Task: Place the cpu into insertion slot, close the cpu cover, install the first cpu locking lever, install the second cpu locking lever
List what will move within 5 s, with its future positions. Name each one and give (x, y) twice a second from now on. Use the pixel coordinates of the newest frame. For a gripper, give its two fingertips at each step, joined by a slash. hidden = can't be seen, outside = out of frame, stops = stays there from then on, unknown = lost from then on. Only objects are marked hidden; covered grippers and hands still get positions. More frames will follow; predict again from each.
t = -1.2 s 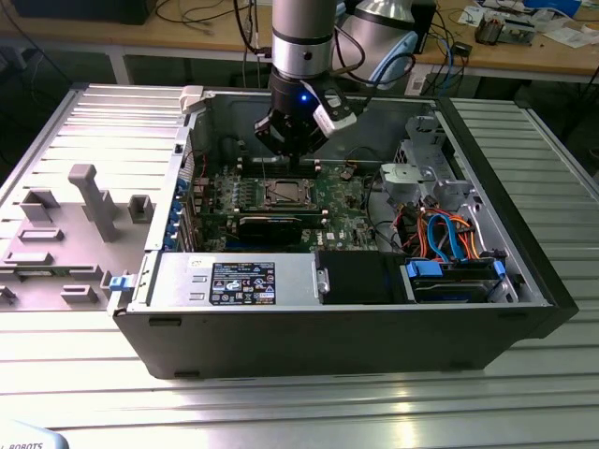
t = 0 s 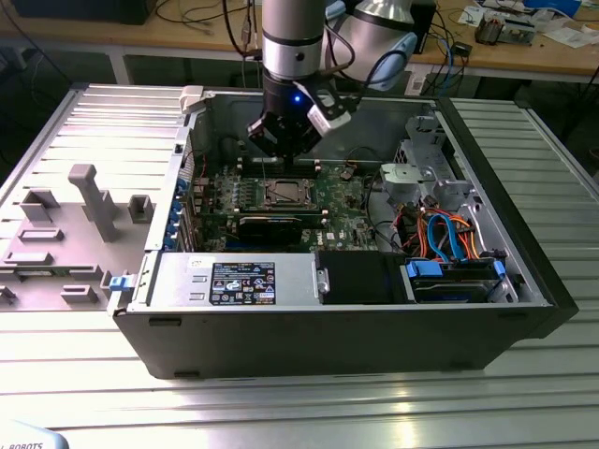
gripper: (287, 172)/(287, 172) (287, 172)/(287, 172) (283, 172)/(283, 172) (280, 172)/(280, 172) (280, 172)/(280, 172) (280, 172)/(280, 172) (278, 172)/(278, 172) (277, 172)/(277, 172) (273, 172)/(273, 172) (256, 167)/(256, 167) (255, 162)/(254, 162)

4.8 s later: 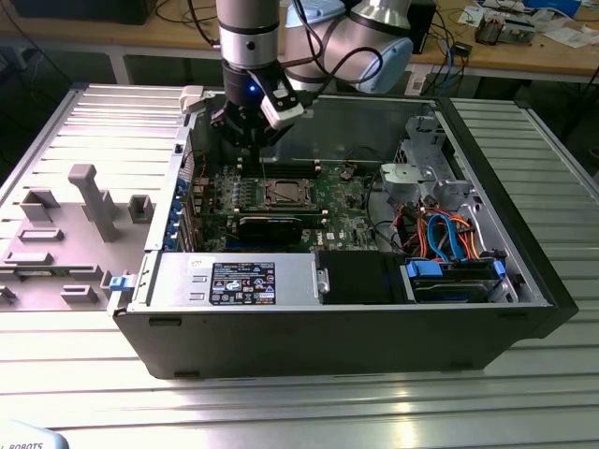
thin metal cpu locking lever: (264, 166) (264, 166) (264, 166) (264, 166) (265, 166) (265, 166) (266, 166) (272, 167) (283, 170) stops
gripper: (255, 164)/(255, 164) (255, 160)/(254, 160) (255, 156)/(255, 156) (259, 156)/(259, 156) (259, 156)/(259, 156) (260, 156)/(260, 156) (261, 156)/(260, 156) (263, 156)/(263, 156) (266, 157)/(266, 157) stops

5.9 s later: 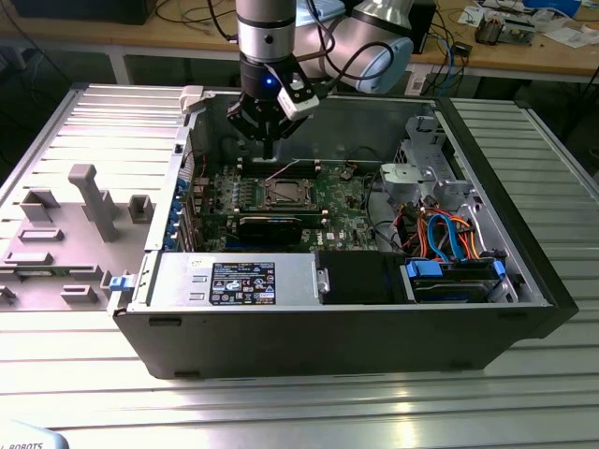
gripper: (269, 157)/(268, 157) (271, 161)/(271, 161) (273, 163)/(272, 163) (276, 164)/(275, 164) (279, 164)/(279, 164) (280, 164)/(280, 164) (281, 165)/(280, 165) (281, 165)/(281, 165) (283, 165)/(283, 165) (286, 165)/(286, 165) (289, 166)/(288, 166)

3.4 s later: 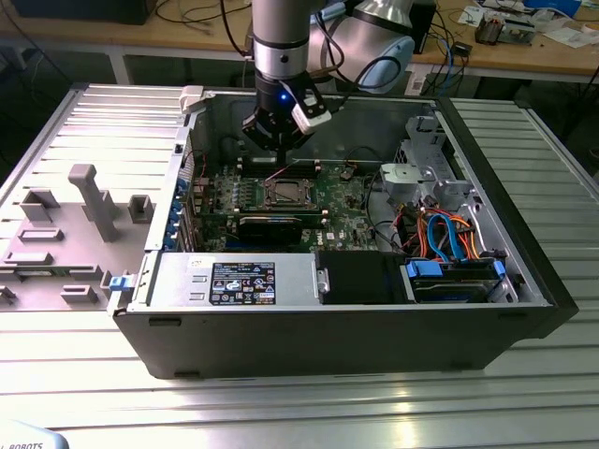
gripper: (281, 165)/(281, 165) (283, 165)/(283, 165) (286, 165)/(285, 165) (288, 166)/(288, 166) (290, 166)/(290, 166) (292, 168)/(291, 168) (293, 170)/(293, 170) (295, 172)/(295, 172) (297, 174)/(296, 175) stops

